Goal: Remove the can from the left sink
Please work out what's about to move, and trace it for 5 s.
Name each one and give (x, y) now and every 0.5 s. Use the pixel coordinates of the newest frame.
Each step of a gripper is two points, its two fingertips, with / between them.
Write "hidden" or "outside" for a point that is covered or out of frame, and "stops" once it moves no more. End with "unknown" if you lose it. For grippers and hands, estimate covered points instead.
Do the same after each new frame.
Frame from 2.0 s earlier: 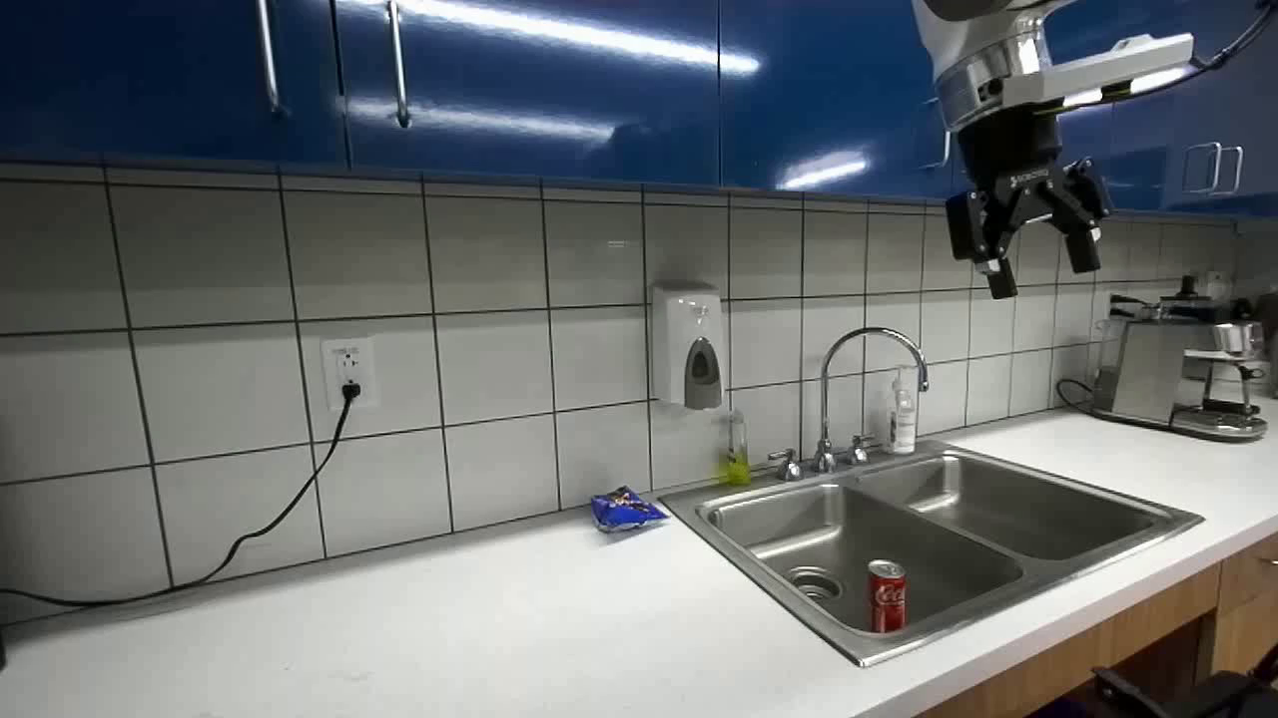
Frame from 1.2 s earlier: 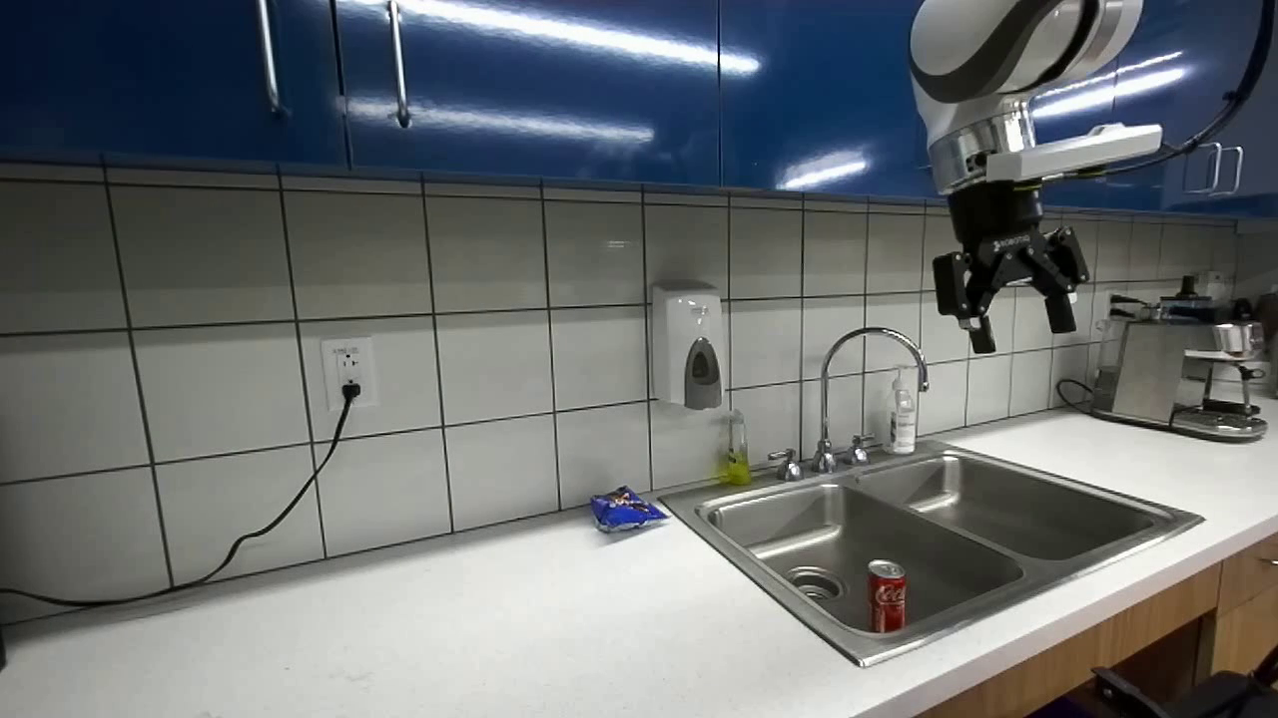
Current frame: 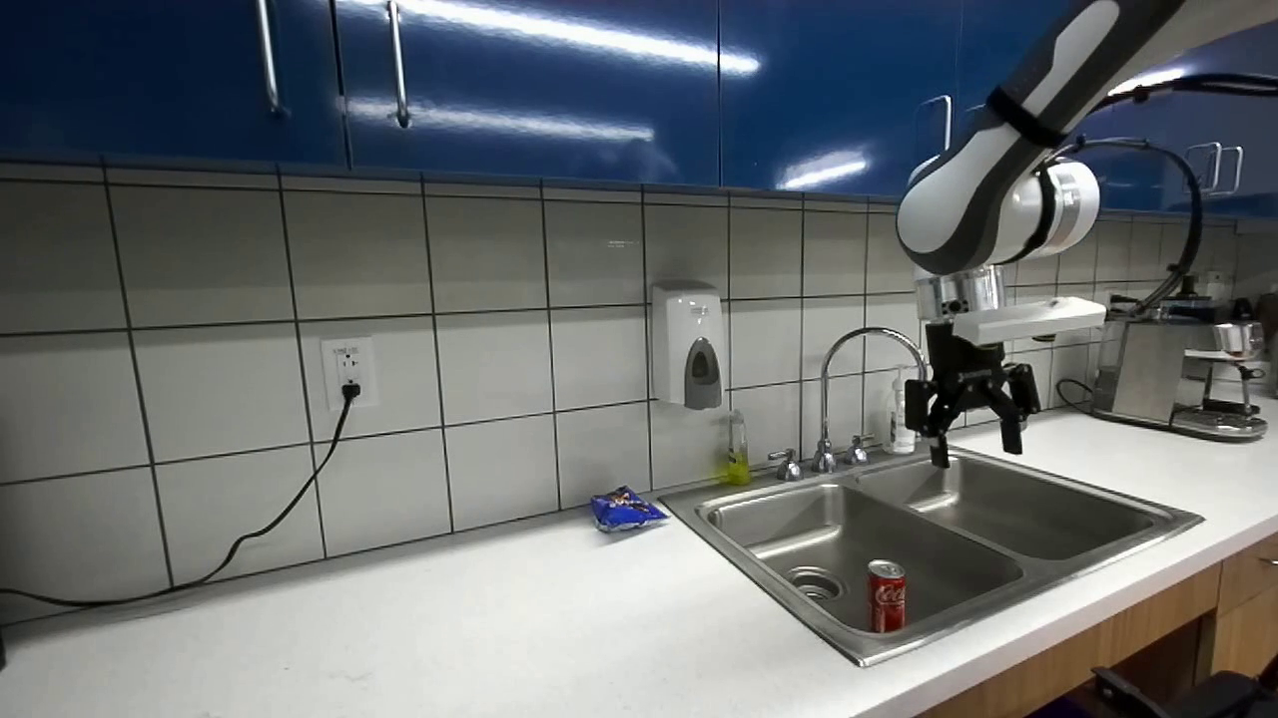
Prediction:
gripper: (1008, 451)/(945, 465) (984, 489)/(925, 503) (955, 513)/(900, 527) (937, 533)/(885, 547) (928, 549)/(876, 561) (918, 554)/(865, 563) (915, 562)/(863, 571) (919, 568)/(867, 579) (918, 574)/(867, 584) (917, 576)/(866, 586) (907, 582)/(873, 588)

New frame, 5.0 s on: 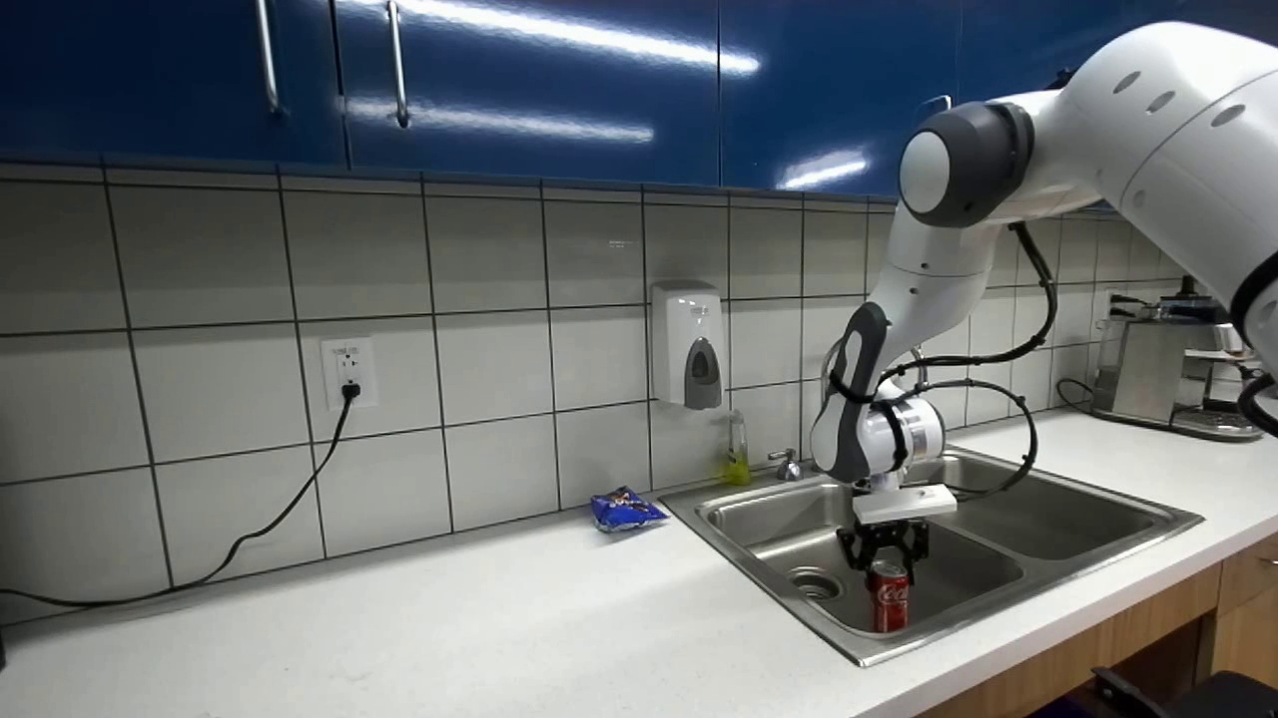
red Coca-Cola can: (889, 598) (889, 598) (886, 592) (882, 568) (887, 547) (889, 530) (887, 513) (858, 522) (830, 531) (797, 543) (765, 568)
gripper: (907, 582)/(873, 588) (907, 582)/(873, 588) (906, 578)/(871, 585) (897, 552)/(863, 559) (906, 528)/(871, 536) (908, 511)/(872, 520) (903, 491)/(866, 501) (881, 485)/(845, 495) (852, 495)/(815, 507) (813, 515)/(775, 529) (783, 538)/(743, 553)

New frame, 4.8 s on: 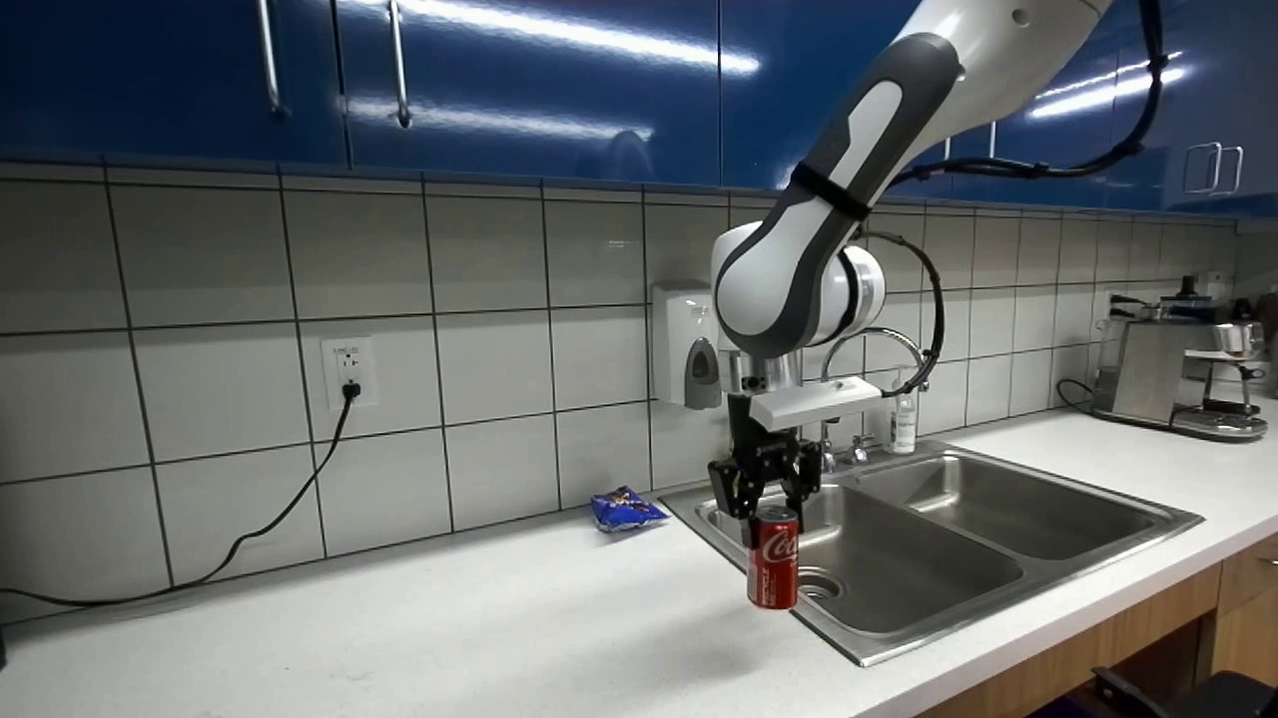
red Coca-Cola can: (773, 558) (752, 583) (738, 602) (727, 617) (725, 624) stops
gripper: (792, 529)/(754, 543) (771, 551)/(732, 567) (756, 571)/(717, 587) (746, 586)/(707, 603) (745, 591)/(706, 608) (746, 588)/(701, 607) (749, 577)/(692, 600) (738, 554)/(680, 574) (745, 530)/(686, 548) (772, 510)/(713, 527) (801, 496)/(739, 514)

